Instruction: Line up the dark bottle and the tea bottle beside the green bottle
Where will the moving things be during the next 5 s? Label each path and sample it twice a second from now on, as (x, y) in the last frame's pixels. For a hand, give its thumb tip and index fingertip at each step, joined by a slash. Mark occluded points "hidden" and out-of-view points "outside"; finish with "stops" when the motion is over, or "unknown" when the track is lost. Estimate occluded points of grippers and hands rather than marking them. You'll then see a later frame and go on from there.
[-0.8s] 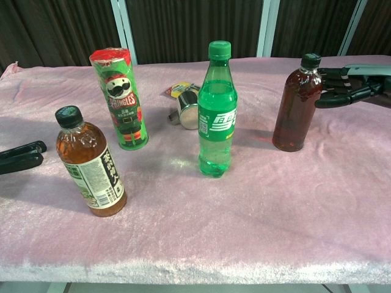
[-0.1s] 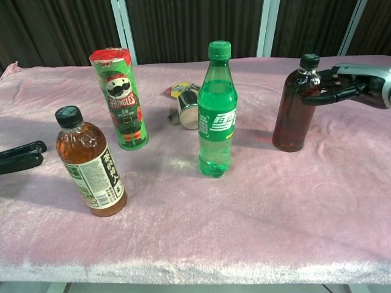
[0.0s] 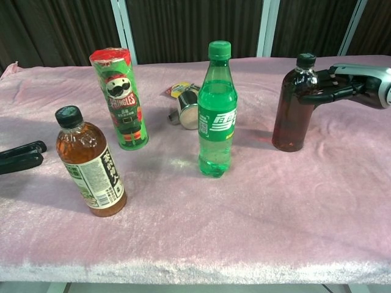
dark unlabeled bottle: (295, 106) (291, 103) (282, 95) (262, 113) (254, 124) (256, 128) (258, 130) stops
left robot hand: outside outside outside outside outside outside outside outside outside (56, 185)/(71, 116) (86, 180)/(97, 115)
right robot hand: (300, 100)/(296, 77) (291, 95)/(290, 74) (286, 92)/(285, 65) (266, 110)/(264, 79) (257, 121)/(255, 89) (261, 126)/(256, 90) (290, 129)/(274, 84) (324, 134)/(297, 76) outside outside outside

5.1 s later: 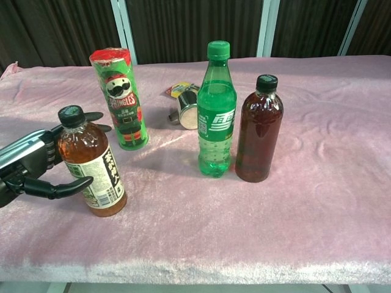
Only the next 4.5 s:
tea bottle with cream label: (92, 163) (103, 162) (106, 134) (137, 114) (157, 117) (166, 127) (167, 132) (160, 135) (156, 134) (156, 135)
left robot hand: (92, 179)/(102, 115) (111, 178)/(112, 131) (115, 148)/(110, 107) (148, 125)/(140, 87) (168, 125)/(159, 91) (177, 135)/(169, 102) (177, 141)/(169, 107) (167, 146)/(161, 100) outside outside

